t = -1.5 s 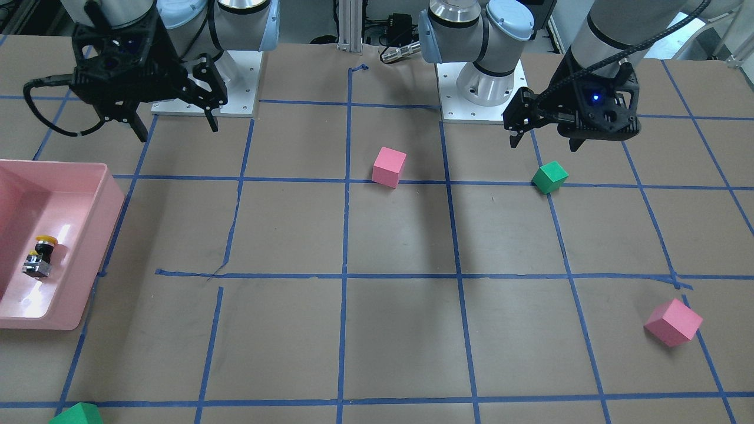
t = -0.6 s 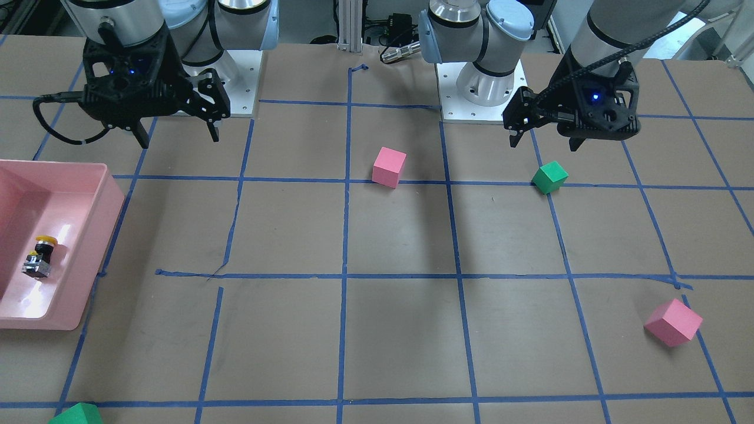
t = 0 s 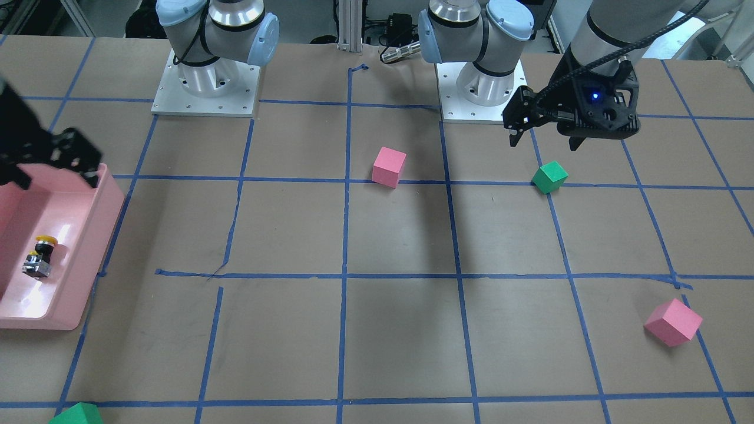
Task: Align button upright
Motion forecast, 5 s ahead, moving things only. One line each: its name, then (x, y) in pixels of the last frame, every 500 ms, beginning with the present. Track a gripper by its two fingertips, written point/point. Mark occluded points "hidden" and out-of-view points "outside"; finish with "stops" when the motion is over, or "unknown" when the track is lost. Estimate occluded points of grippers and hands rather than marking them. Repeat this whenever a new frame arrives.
yellow-capped black push button: (40, 257) (40, 257) (40, 257) (40, 257) (39, 256) (29, 249) (20, 243) (129, 246) (247, 250) (347, 253) (355, 252)
robot's left gripper: (567, 147)/(513, 144) (567, 148)/(513, 145) (565, 148)/(512, 145) (565, 148)/(511, 145) (564, 148)/(511, 145) (564, 149)/(511, 145) (564, 149)/(511, 146) (564, 151)/(511, 148) (565, 153)/(512, 150) (564, 156)/(511, 153) (564, 162)/(512, 160)
robot's right gripper: (98, 183)/(35, 185) (37, 245)/outside (51, 259)/(2, 260) (62, 262)/(16, 263) (69, 261)/(25, 262) (50, 263)/(31, 263) (28, 251)/(8, 252) (143, 249)/(122, 251) (322, 248)/(305, 251) (364, 260)/(348, 263) (366, 257)/(351, 259)

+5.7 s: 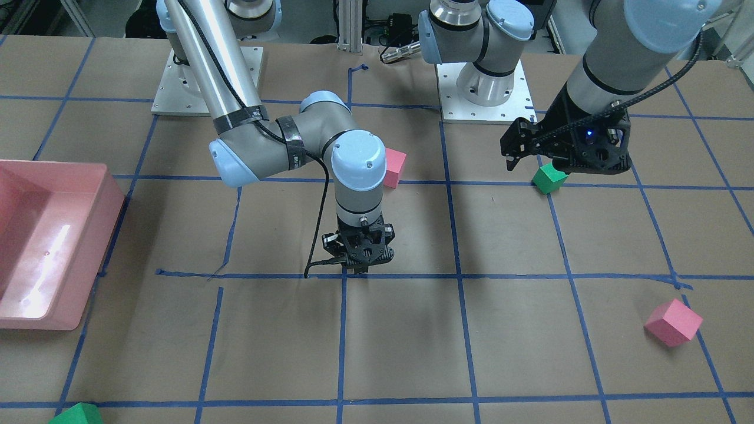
robot's left gripper: (562, 169)/(510, 167) (562, 172)/(511, 170) (564, 180)/(512, 178) (546, 195)/(494, 193) (470, 224)/(421, 223) (412, 228)/(368, 229) (386, 239)/(344, 243) (376, 246)/(337, 250) (359, 249)/(337, 251) (341, 246)/(327, 249) (335, 247)/(324, 253)
robot's right gripper: (365, 256)/(351, 259) (363, 253)/(347, 256) (370, 243)/(328, 250) (283, 211)/(230, 217) (227, 135)/(161, 141) (219, 128)/(152, 135) (209, 147)/(140, 153) (203, 151)/(133, 155) stops

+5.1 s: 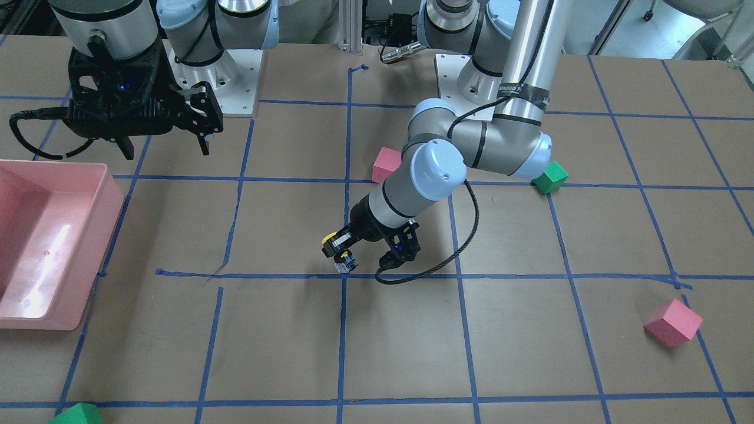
yellow-capped black push button: (339, 252) (344, 241) (346, 232) (346, 229) (346, 230) (346, 232) (349, 234) stops
robot's left gripper: (337, 246)/(326, 253) (343, 235)/(339, 245) (341, 222)/(337, 232) (341, 220)/(337, 230) (341, 221)/(337, 232) (342, 223)/(338, 233) (352, 219)/(342, 248) (386, 251)/(379, 285) (465, 267)/(442, 294) (573, 220)/(522, 230) (589, 160)/(533, 168)
robot's right gripper: (204, 151)/(135, 155) (204, 150)/(135, 155) (205, 151)/(137, 155) (209, 153)/(141, 156) (215, 154)/(149, 158) (220, 159)/(155, 163) stops

